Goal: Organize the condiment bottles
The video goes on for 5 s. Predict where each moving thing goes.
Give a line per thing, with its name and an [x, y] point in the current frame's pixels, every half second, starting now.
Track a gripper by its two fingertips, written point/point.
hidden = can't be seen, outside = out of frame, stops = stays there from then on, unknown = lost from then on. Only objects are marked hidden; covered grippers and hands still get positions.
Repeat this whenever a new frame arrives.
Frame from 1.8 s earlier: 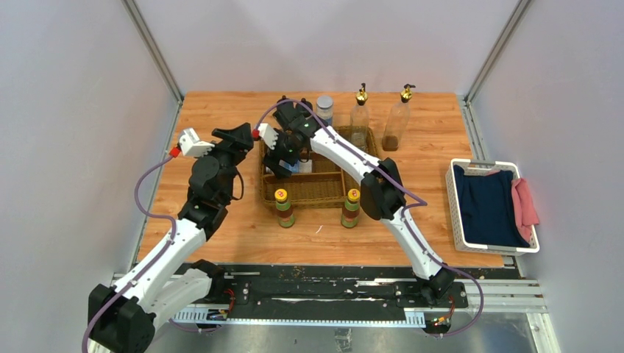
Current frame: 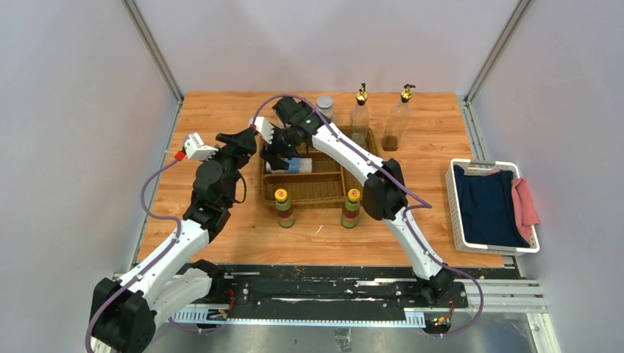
robot's right gripper: [272, 170]/[276, 152] [273, 171]/[276, 154] [273, 174]/[277, 157] [274, 173]/[277, 157] [275, 170]/[278, 158] [276, 168]/[278, 156] [278, 166]/[281, 154] [277, 147]/[277, 147] [278, 164]/[282, 150] [277, 170]/[280, 154] [277, 175]/[280, 159]

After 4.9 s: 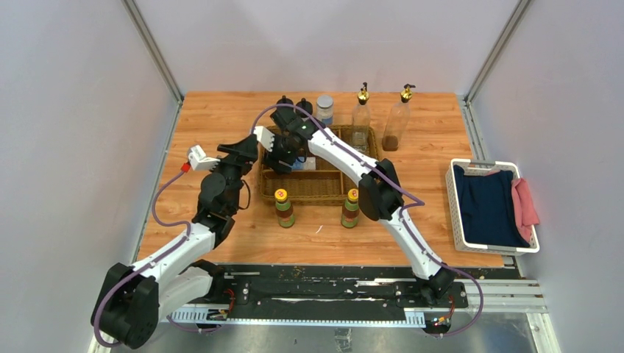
robot's right gripper: [277, 174]/[280, 158] [277, 175]/[280, 159] [272, 170]/[274, 153] [272, 166]/[275, 150] [277, 166]/[280, 151] [278, 169]/[281, 154] [278, 168]/[281, 156] [279, 167]/[282, 156] [278, 166]/[281, 154] [274, 138]/[274, 138] [275, 152]/[280, 134]

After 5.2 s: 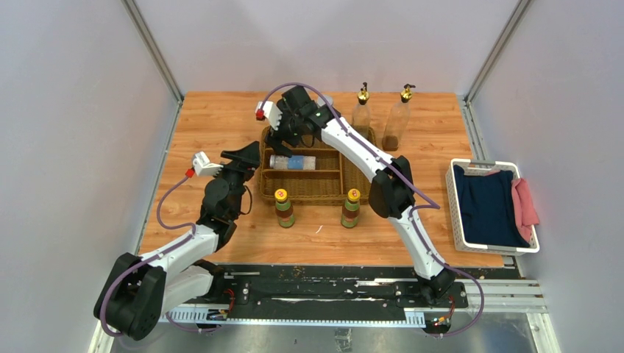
robot's left gripper: [247, 152]/[256, 141] [246, 151]/[255, 140] [246, 151]/[255, 140] [247, 151]/[256, 140] [248, 152]/[257, 140] [248, 151]/[257, 139] [248, 151]/[257, 139] [250, 154]/[259, 142] [252, 158]/[262, 146] [253, 150]/[265, 136] [261, 139]/[273, 124]
robot's right gripper: [276, 154]/[282, 135] [274, 161]/[282, 144] [283, 168]/[289, 154] [284, 167]/[289, 157] [284, 167]/[289, 157] [285, 158]/[285, 157] [285, 157]/[285, 157] [286, 156]/[286, 155] [285, 144]/[285, 144] [284, 147]/[288, 141] [292, 149]/[299, 139]

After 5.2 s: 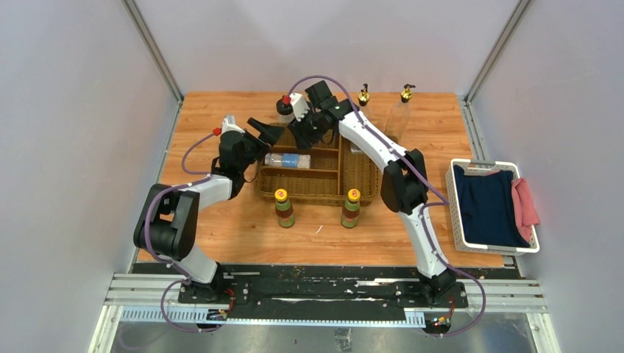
robot's left gripper: [272, 143]/[283, 128] [267, 150]/[281, 135] [257, 156]/[279, 145] [261, 161]/[284, 151] [264, 163]/[287, 154] [266, 160]/[288, 151] [268, 157]/[289, 148] [269, 159]/[290, 150] [269, 158]/[290, 149] [275, 154]/[296, 147] [266, 154]/[289, 146]
robot's right gripper: [298, 148]/[305, 140] [303, 146]/[310, 137] [309, 146]/[316, 138] [313, 146]/[320, 140] [313, 146]/[319, 141] [314, 149]/[319, 144] [312, 157]/[316, 153] [314, 166]/[317, 163] stops

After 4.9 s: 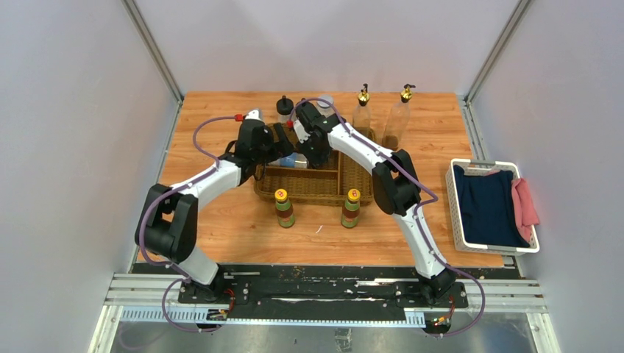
robot's left gripper: [270, 154]/[292, 146] [260, 156]/[284, 147] [269, 158]/[290, 144] [270, 162]/[286, 142] [269, 164]/[283, 142] [269, 163]/[280, 147] stops
robot's right gripper: [314, 169]/[317, 167] [314, 169]/[317, 167] [315, 165]/[318, 163] [316, 153]/[319, 150] [317, 142]/[320, 139] [321, 134]/[325, 132] [322, 132]/[325, 130] [325, 131]/[329, 129] stops

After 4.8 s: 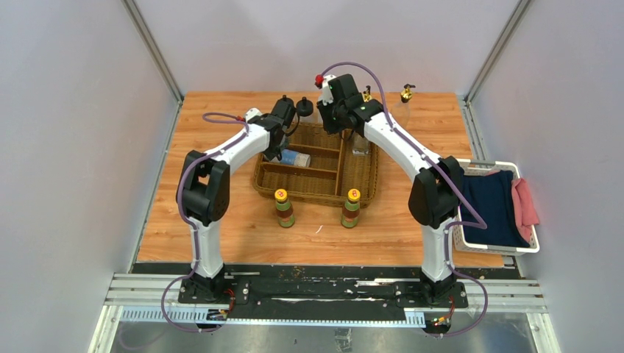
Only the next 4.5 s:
robot's left gripper: [271, 154]/[277, 148] [272, 155]/[278, 148] [273, 161]/[282, 148] [276, 157]/[282, 148] [274, 156]/[280, 146] [273, 153]/[279, 147] [275, 149]/[275, 149] [271, 152]/[271, 152] [242, 143]/[255, 130] [238, 134]/[257, 119]
robot's right gripper: [325, 128]/[329, 126] [327, 128]/[331, 126] [327, 127]/[331, 126] [329, 128]/[333, 126] [329, 124]/[333, 123] [329, 124]/[333, 122] [329, 124]/[333, 122] [324, 126]/[333, 123] [301, 139]/[312, 128] [288, 158]/[294, 141]

